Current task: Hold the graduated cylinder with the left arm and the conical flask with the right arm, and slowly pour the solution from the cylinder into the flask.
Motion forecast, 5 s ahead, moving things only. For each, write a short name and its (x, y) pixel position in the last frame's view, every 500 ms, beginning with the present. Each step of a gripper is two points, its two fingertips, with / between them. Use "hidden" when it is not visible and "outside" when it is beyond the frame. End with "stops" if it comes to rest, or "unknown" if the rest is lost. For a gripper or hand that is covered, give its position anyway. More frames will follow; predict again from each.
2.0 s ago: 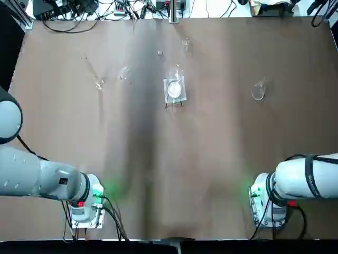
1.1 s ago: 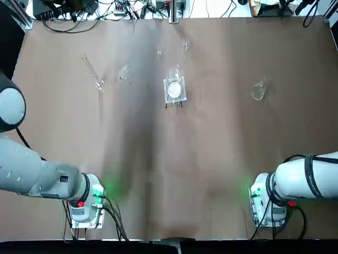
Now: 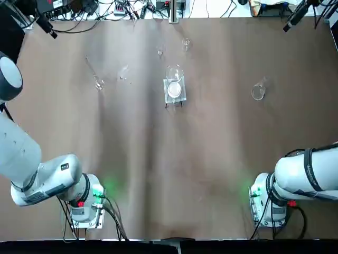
glass graduated cylinder: (92, 71) (92, 71) (92, 71) (92, 71) (92, 71) (92, 71) (92, 71) (92, 71) (92, 70) (92, 69) (94, 64)
left gripper: (55, 34)/(54, 38) (61, 43)/(60, 55) (76, 57)/(74, 72) (87, 61)/(83, 77) (94, 62)/(90, 79) (94, 63)/(90, 77) (94, 63)/(90, 75) (94, 64)/(91, 74) (94, 64)/(92, 73) (95, 64)/(93, 71) (97, 59)/(95, 66)
right gripper: (285, 29)/(286, 31) (280, 44)/(286, 55) (275, 56)/(282, 71) (272, 64)/(279, 79) (271, 70)/(277, 84) (268, 73)/(274, 86) (265, 76)/(270, 89) (263, 77)/(268, 89) (263, 77)/(267, 88) (263, 76)/(266, 87) (263, 77)/(266, 85)

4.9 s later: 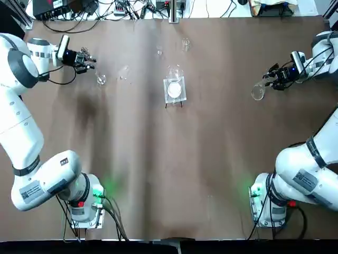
glass graduated cylinder: (93, 66) (97, 53) (103, 39) (117, 40) (131, 42) (143, 44) (149, 50) (151, 54) (151, 56) stops
glass conical flask: (260, 89) (260, 87) (262, 79) (264, 68) (265, 57) (266, 47) (265, 45) (258, 46) (243, 47) (236, 47) (235, 46)
left gripper: (96, 60)/(95, 68) (99, 47)/(97, 54) (108, 33)/(105, 40) (121, 36)/(119, 43) (135, 38)/(132, 45) (148, 42)/(144, 48) (154, 48)/(151, 54) (157, 53)/(154, 59) (157, 56)/(155, 62) (157, 57)/(155, 64) (157, 58)/(155, 65)
right gripper: (263, 77)/(266, 85) (263, 75)/(265, 83) (265, 67)/(267, 75) (263, 54)/(266, 62) (262, 41)/(265, 49) (260, 31)/(264, 38) (258, 29)/(261, 36) (249, 29)/(253, 36) (232, 29)/(235, 37) (225, 30)/(227, 38) (223, 30)/(225, 37)

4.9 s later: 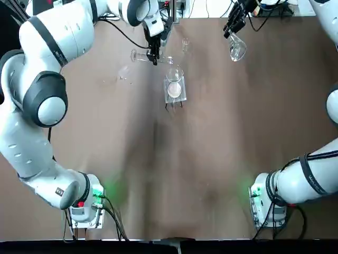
glass graduated cylinder: (151, 57) (151, 58) (152, 57) (151, 58) (150, 58) (149, 59) (149, 58) (149, 56) (149, 54) (146, 47) (140, 38)
glass conical flask: (236, 47) (233, 46) (231, 46) (230, 46) (229, 46) (229, 46) (228, 46) (227, 47) (226, 48) (223, 50) (219, 53)
left gripper: (157, 58)/(155, 65) (157, 58)/(155, 66) (158, 59)/(156, 66) (158, 59)/(156, 67) (157, 60)/(155, 67) (157, 61)/(154, 68) (156, 60)/(154, 68) (156, 58)/(153, 65) (156, 56)/(153, 63) (153, 47)/(150, 54) (147, 35)/(144, 42)
right gripper: (224, 30)/(226, 38) (220, 29)/(222, 37) (219, 30)/(221, 37) (219, 30)/(220, 37) (217, 30)/(219, 38) (217, 30)/(218, 38) (216, 30)/(218, 38) (214, 31)/(216, 39) (213, 32)/(214, 39) (209, 36)/(211, 43) (205, 41)/(205, 49)

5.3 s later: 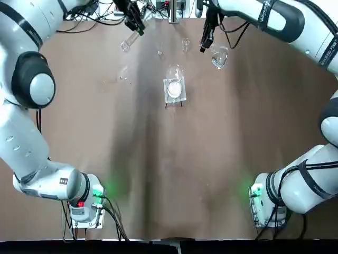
glass graduated cylinder: (136, 33) (117, 35) (104, 49) (104, 59) (107, 61) (106, 64) stops
glass conical flask: (217, 55) (209, 57) (204, 61) (201, 63) hidden (195, 61) stops
left gripper: (144, 28)/(142, 35) (124, 31)/(120, 37) (109, 44)/(106, 51) (108, 53)/(106, 60) (109, 55)/(108, 62) (110, 57)/(108, 64) (107, 54)/(104, 66) (94, 48)/(90, 64) (79, 42)/(76, 56) (82, 38)/(79, 47) (85, 33)/(83, 38)
right gripper: (202, 44)/(202, 52) (195, 50)/(195, 58) (191, 54)/(191, 61) (187, 59)/(187, 66) (185, 59)/(185, 66) (183, 61)/(183, 68) (183, 63)/(183, 70) (182, 64)/(182, 71) stops

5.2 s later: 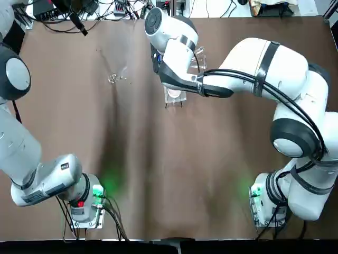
glass conical flask: (193, 61) (194, 60) (194, 60) hidden hidden hidden hidden (257, 33) (266, 49) (265, 63) (264, 77)
left gripper: (86, 32)/(85, 35) (88, 29)/(84, 27) (91, 26)/(83, 20) (89, 26)/(76, 19) (88, 26)/(70, 18) (86, 22)/(68, 17) (85, 19)/(65, 16) (83, 17)/(64, 16) stops
right gripper: (182, 66)/(182, 72) (182, 65)/(182, 72) (182, 65)/(182, 71) (185, 57)/(185, 64) (192, 47)/(192, 55) (210, 36)/(211, 43) (229, 24)/(230, 32) (246, 21)/(249, 28) (261, 35)/(263, 42) (263, 49)/(265, 56) (265, 62)/(267, 70)

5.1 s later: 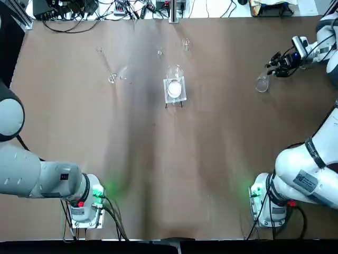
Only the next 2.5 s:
right gripper: (266, 66)/(268, 74) (264, 70)/(266, 78) (265, 66)/(270, 81) (272, 59)/(278, 73) (278, 45)/(283, 54) (278, 32)/(279, 35)

